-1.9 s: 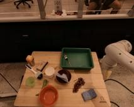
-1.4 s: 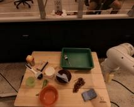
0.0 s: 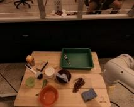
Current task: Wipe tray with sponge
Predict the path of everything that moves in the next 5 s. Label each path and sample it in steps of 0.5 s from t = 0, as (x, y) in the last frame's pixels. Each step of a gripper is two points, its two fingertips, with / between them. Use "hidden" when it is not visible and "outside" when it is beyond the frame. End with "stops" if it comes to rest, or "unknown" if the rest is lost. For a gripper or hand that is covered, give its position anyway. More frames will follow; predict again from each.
robot's right gripper: (109, 94)/(101, 76) (108, 99)/(99, 80) (105, 102)/(96, 84) (102, 105)/(93, 86) (99, 106)/(90, 88) (97, 106)/(89, 89) (96, 106)/(89, 89) (96, 106)/(89, 89) (96, 106)/(89, 90) outside/(89, 90) outside/(89, 91)

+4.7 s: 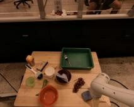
blue sponge: (89, 95) (89, 95) (89, 96) (89, 96) (89, 96) (89, 96) (88, 96) (88, 93) (87, 90) (87, 87) (86, 83)
robot's right gripper: outside/(89, 91) outside/(89, 91) (94, 106)/(90, 94) outside/(89, 92) outside/(90, 93) outside/(90, 93) outside/(90, 92) outside/(90, 93) (92, 102)/(90, 96) (90, 97)/(90, 96) (93, 94)/(93, 93)

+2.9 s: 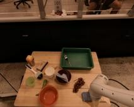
blue sponge: (89, 96) (88, 93) (87, 90) (87, 87) (86, 84) (86, 81) (85, 78) (84, 75) (84, 72) (83, 69) (83, 66)
robot's right gripper: outside/(90, 92) outside/(90, 92) (92, 103)/(90, 95) (90, 98)/(90, 97) (92, 94)/(92, 93) (93, 92)/(92, 91) (90, 87)/(89, 86) (88, 82)/(87, 81) (85, 75)/(85, 74) (84, 70)/(84, 69) (84, 66)/(84, 65)

